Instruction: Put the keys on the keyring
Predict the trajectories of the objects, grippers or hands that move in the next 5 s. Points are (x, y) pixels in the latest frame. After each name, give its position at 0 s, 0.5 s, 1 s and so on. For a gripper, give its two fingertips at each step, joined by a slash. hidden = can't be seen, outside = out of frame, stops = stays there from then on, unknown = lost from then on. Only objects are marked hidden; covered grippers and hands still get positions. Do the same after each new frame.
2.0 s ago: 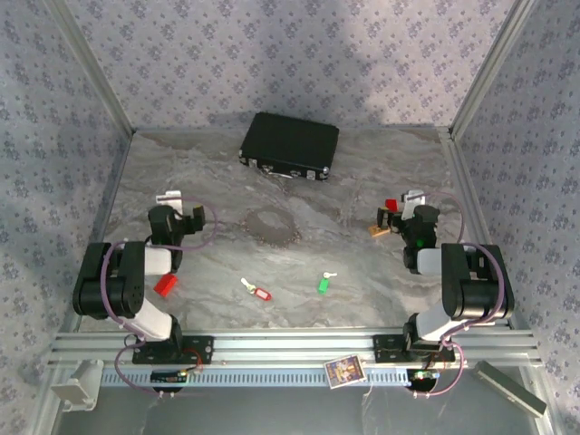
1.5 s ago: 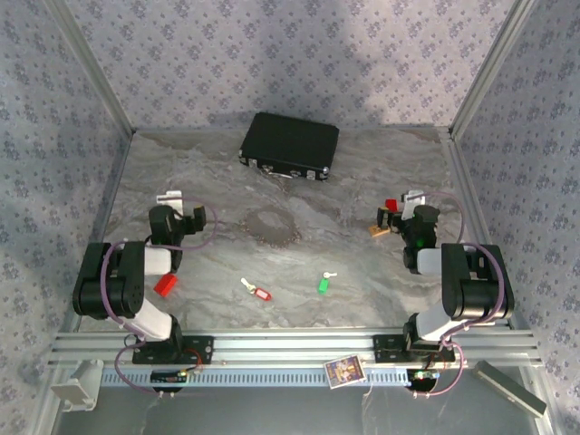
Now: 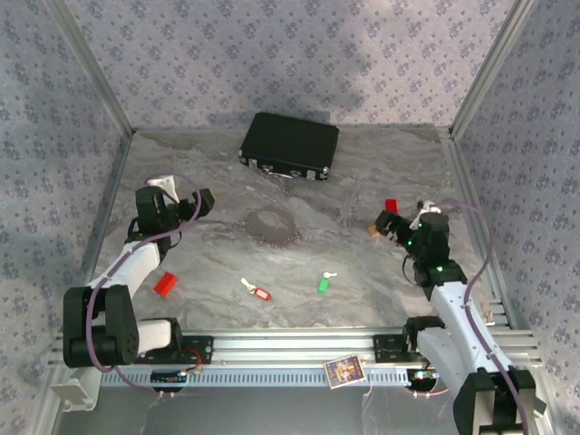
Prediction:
large metal keyring disc: (271, 226) (271, 226) (271, 226) (271, 226) (271, 226) (271, 225) (272, 223) (274, 218) (272, 223) (269, 233) (266, 243)
robot's left gripper: (184, 201)/(209, 193) (211, 211)/(236, 205) (207, 213)/(233, 206) (205, 212)/(232, 205) (202, 209)/(229, 201) (200, 207)/(228, 199) (189, 191)/(219, 188) (200, 177)/(222, 187) (232, 195)/(243, 210) (253, 220)/(257, 232) (256, 223)/(259, 230)
robot's right gripper: (383, 215)/(407, 226) (319, 217)/(334, 214) (290, 218)/(299, 211) (291, 226)/(297, 221) (293, 229)/(299, 223) (297, 226)/(297, 226) (288, 215)/(288, 215) (269, 209)/(269, 208) (271, 208)/(271, 207) (268, 216)/(268, 216) (263, 227)/(263, 226)

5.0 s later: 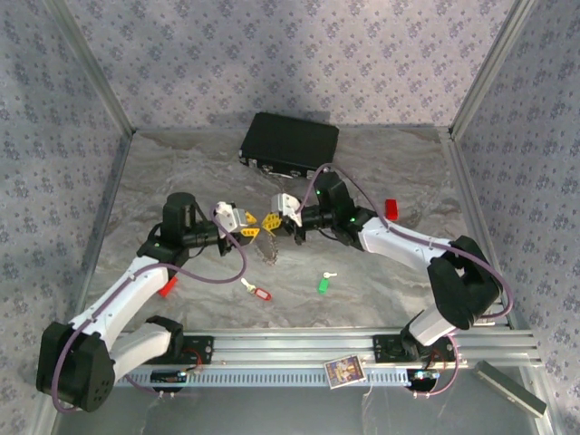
large metal keyring disc: (266, 243) (265, 241) (266, 239) (268, 237) (257, 237) (248, 244) (251, 242) (252, 251) (254, 253) (254, 250) (260, 256)
robot's left gripper: (256, 222)/(259, 230) (259, 230)/(259, 231) (260, 229)/(260, 229) (261, 220)/(261, 220) (250, 219)/(250, 219) (252, 225)/(252, 225) (256, 232)/(256, 232) (256, 236)/(256, 236) (255, 238)/(255, 237) (254, 237)/(255, 235) (231, 185)/(243, 183)
robot's right gripper: (263, 226)/(263, 226) (261, 228)/(261, 228) (260, 228)/(260, 227) (272, 213)/(276, 199) (249, 263)/(251, 253) (248, 243)/(252, 234) (255, 241)/(258, 234) (262, 243)/(265, 236) (254, 241)/(256, 236) (254, 236)/(255, 236) (262, 235)/(262, 235)

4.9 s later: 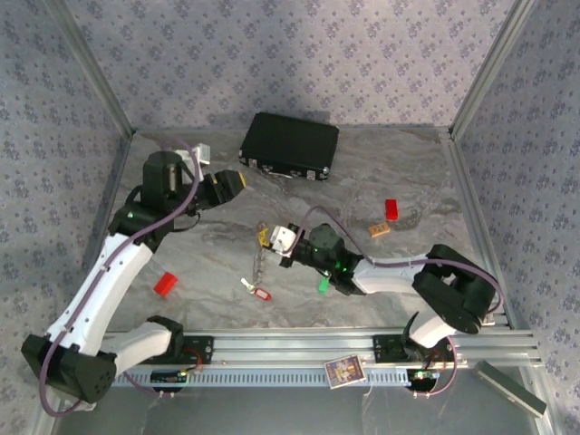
large metal keyring disc: (259, 256) (265, 259) (273, 260) (268, 262) (273, 259) (275, 257) stops
robot's left gripper: (231, 186)/(244, 180) (250, 225)/(254, 236) (263, 239)/(264, 251) (267, 245)/(267, 252) (268, 245)/(268, 249) (270, 246)/(270, 246) (270, 243)/(270, 243) stops
robot's right gripper: (260, 236)/(260, 235) (272, 239)/(272, 238) (272, 244)/(272, 244) (270, 246)/(270, 245) (270, 246)/(270, 246) (282, 243)/(284, 232) (318, 242)/(326, 236) (319, 271)/(331, 269) (320, 277)/(328, 275) (323, 278)/(330, 276) (325, 276)/(327, 275)

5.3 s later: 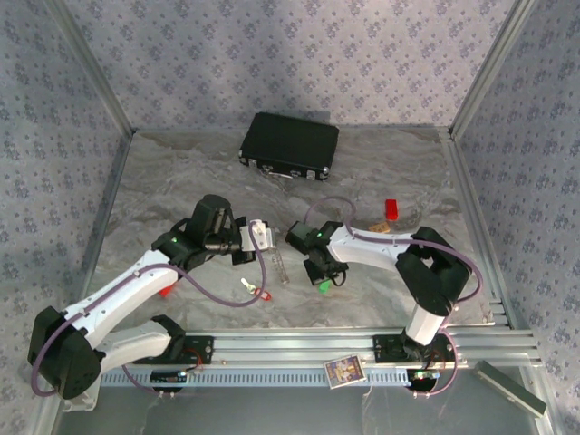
large metal keyring disc: (278, 257) (280, 263) (282, 269) (284, 267) (284, 268) (283, 270) (286, 270) (290, 269) stops
key with green tag: (326, 283) (315, 270) (304, 256) (292, 253) (288, 256) (291, 257) (294, 257) stops
robot's left gripper: (272, 241)/(272, 241) (274, 243)/(274, 243) (279, 252)/(279, 252) (280, 253)/(280, 253) (281, 253)/(281, 253) (280, 256)/(280, 256) (284, 253)/(284, 253) (289, 252)/(289, 252) stops
robot's right gripper: (327, 275)/(327, 275) (317, 250)/(318, 250) (302, 252)/(302, 251) (290, 251)/(290, 251) (287, 251)/(288, 251) (289, 253)/(289, 253) (294, 251)/(301, 238) (297, 264)/(299, 253) (296, 260)/(299, 248) (296, 256)/(297, 253) (296, 256)/(296, 255)

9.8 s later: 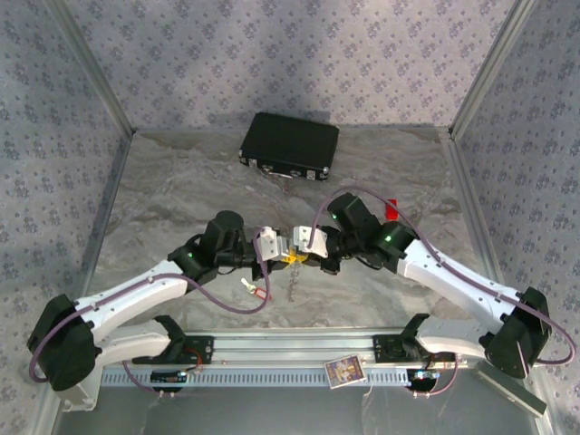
robot's right gripper: (299, 258)/(299, 257) (304, 260)/(305, 249) (302, 258)/(305, 247) (301, 259)/(303, 249) (298, 257)/(299, 249) (297, 256)/(297, 255) (296, 260)/(297, 254) (303, 267)/(307, 256) (301, 259)/(302, 255) (299, 261)/(299, 261) (297, 263)/(297, 263)

